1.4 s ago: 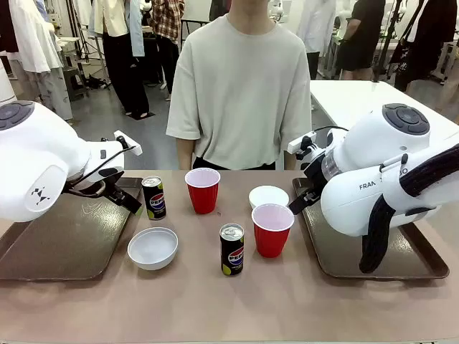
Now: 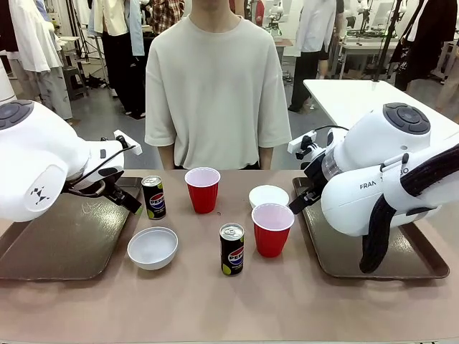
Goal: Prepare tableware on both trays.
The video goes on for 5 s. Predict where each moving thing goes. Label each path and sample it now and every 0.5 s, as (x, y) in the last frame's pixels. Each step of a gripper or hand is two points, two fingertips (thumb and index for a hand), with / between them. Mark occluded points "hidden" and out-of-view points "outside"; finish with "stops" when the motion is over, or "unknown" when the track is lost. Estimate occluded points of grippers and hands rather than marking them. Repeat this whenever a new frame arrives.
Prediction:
robot's left gripper: (144, 212)/(121, 197) (144, 212)/(121, 197) (142, 198)/(118, 182) (96, 202)/(76, 181) (91, 203)/(71, 182) (58, 201)/(59, 203) (66, 171)/(64, 194) (63, 164)/(63, 194) (40, 161)/(42, 196) (28, 156)/(35, 193) (29, 157)/(35, 194)
robot's right gripper: (317, 195)/(292, 211) (317, 194)/(293, 210) (356, 161)/(325, 177) (366, 175)/(331, 193) (364, 175)/(329, 190) (375, 164)/(349, 151) (402, 167)/(388, 140) (395, 173)/(385, 139) (407, 188)/(402, 147) (401, 198)/(394, 158) (402, 199)/(393, 159)

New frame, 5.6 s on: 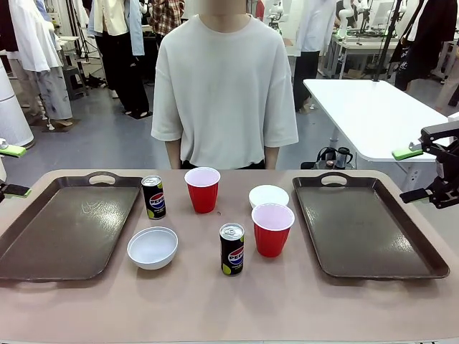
red plastic cup: (203, 190) (203, 190) (203, 190) (212, 189) (259, 185) (306, 181) (346, 187) (351, 192) stops
white bowl: (153, 248) (153, 248) (153, 248) (153, 248) (153, 248) (153, 248) (153, 248) (153, 248) (153, 247) (155, 245) (156, 234)
hand on the right: outside outside (248, 157)/(247, 170) (225, 172)/(235, 201) (260, 173)/(279, 194) (294, 174)/(323, 187) (324, 185)/(359, 188) (324, 189)/(355, 185) outside outside outside
robot's left gripper: (29, 157)/(35, 193) (29, 157)/(35, 193) (30, 158)/(36, 194) (75, 172)/(62, 198) (151, 215)/(120, 220) (156, 225)/(124, 226) (151, 233)/(120, 228) (154, 247)/(123, 237) (150, 245)/(142, 243) (149, 242)/(146, 241) (145, 239)/(143, 239)

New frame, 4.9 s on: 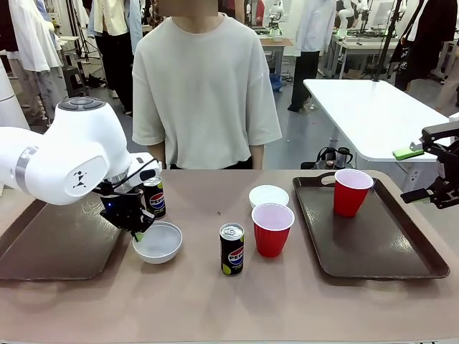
black Pepsi can: (154, 198) (154, 198) (155, 198) (157, 197) (188, 129) (220, 58) (176, 128) (77, 181) (72, 192) stops
white bowl: (157, 242) (150, 203) (123, 188) (90, 179) (77, 175) (70, 176) (62, 206) (57, 211) (30, 224) (57, 220) (80, 219)
hand on the left: outside (172, 159)/(169, 163) (171, 172)/(160, 176) (170, 188)/(149, 193) (179, 126)/(207, 131) (209, 49)/(237, 55) (164, 115)/(184, 127) (87, 177)/(61, 182) (87, 179)/(57, 188) outside outside
robot's left gripper: (146, 240)/(145, 240) (135, 207)/(133, 207) (131, 192)/(130, 192) (78, 174)/(76, 174) (61, 174)/(59, 174) (55, 174)/(53, 174) (46, 206)/(44, 206) (41, 212)/(39, 212) (10, 220)/(8, 220) (43, 210)/(41, 210) (70, 221)/(68, 221)

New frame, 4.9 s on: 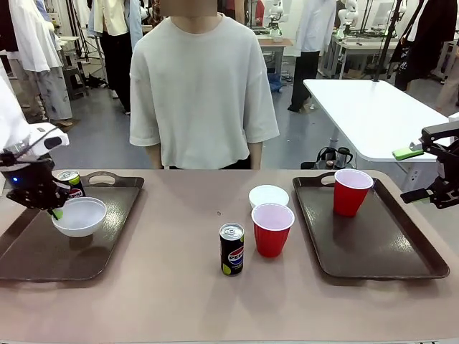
black Pepsi can: (232, 249) (232, 249) (232, 249) (232, 249) (232, 249) (232, 249) (232, 249) (205, 191) (204, 74) (209, 53) (212, 59)
white bowl: (79, 217) (87, 226) stops
hand on the right: outside outside outside outside outside outside (215, 247)/(249, 257) (205, 181)/(204, 198) (215, 70)/(193, 79) (221, 51)/(197, 56) (224, 57)/(202, 59)
robot's left gripper: (66, 218)/(65, 218) (79, 228)/(70, 229) (91, 223)/(56, 225) (83, 222)/(51, 222) (88, 189)/(63, 203) (42, 153)/(36, 182) stops
robot's right gripper: (403, 199)/(394, 159) (403, 199)/(395, 159) (403, 199)/(395, 159) (403, 199)/(394, 159) (403, 199)/(394, 159) (403, 199)/(394, 159) (403, 199)/(394, 159) (403, 199)/(394, 159) (388, 192)/(370, 156) (356, 192)/(321, 172) (349, 195)/(314, 181)

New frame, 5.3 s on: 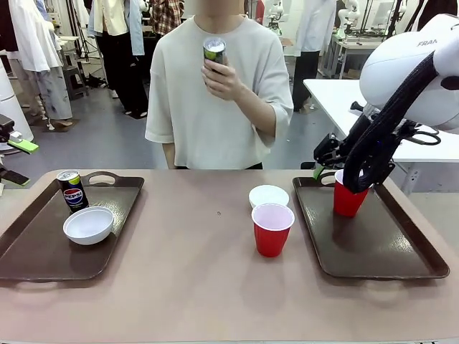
red plastic cup: (272, 229) (272, 229) (272, 229) (272, 229) (272, 229) (272, 229) (272, 229) (272, 229) (272, 229) (258, 163) (219, 65)
black Pepsi can: (214, 62) (290, 165) (317, 189) stops
hand on the left: outside outside outside outside outside outside outside (210, 161)/(208, 173) (258, 204)/(246, 231) (243, 160)/(259, 181) (200, 72)/(238, 76)
hand on the right: (226, 60)/(205, 62) (283, 153)/(296, 163) (306, 186)/(331, 184) outside outside outside outside outside outside outside outside
robot's right gripper: (352, 193)/(316, 178) (374, 213)/(334, 202) (396, 219)/(352, 206) (388, 223)/(346, 210) (344, 208)/(307, 195) (336, 203)/(300, 189) (333, 199)/(297, 190) (311, 195)/(277, 190) (380, 194)/(337, 195) (408, 206)/(362, 207) (392, 207)/(348, 207)

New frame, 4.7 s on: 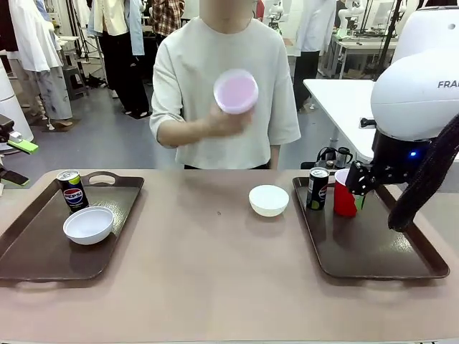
red plastic cup: (236, 95) (207, 44) (151, 125) (128, 158) (110, 183) stops
white bowl: (269, 201) (269, 201) (269, 201) (269, 201) (269, 201) (269, 201) (269, 201) (270, 201) (272, 202) (290, 207) (318, 215)
hand on the left: (217, 105)/(252, 111) (189, 51)/(228, 53) (148, 118)/(148, 142) (122, 135)/(120, 145) (101, 149)/(97, 148) outside outside outside outside outside outside
robot's right gripper: (405, 207)/(359, 208) (352, 207)/(312, 205) (309, 206)/(275, 200) (310, 205)/(276, 200) (303, 198)/(271, 191) (297, 201)/(269, 194) (287, 205)/(273, 202) (282, 205)/(279, 204) (285, 200)/(282, 199) (313, 203)/(310, 203) (324, 206)/(321, 206)

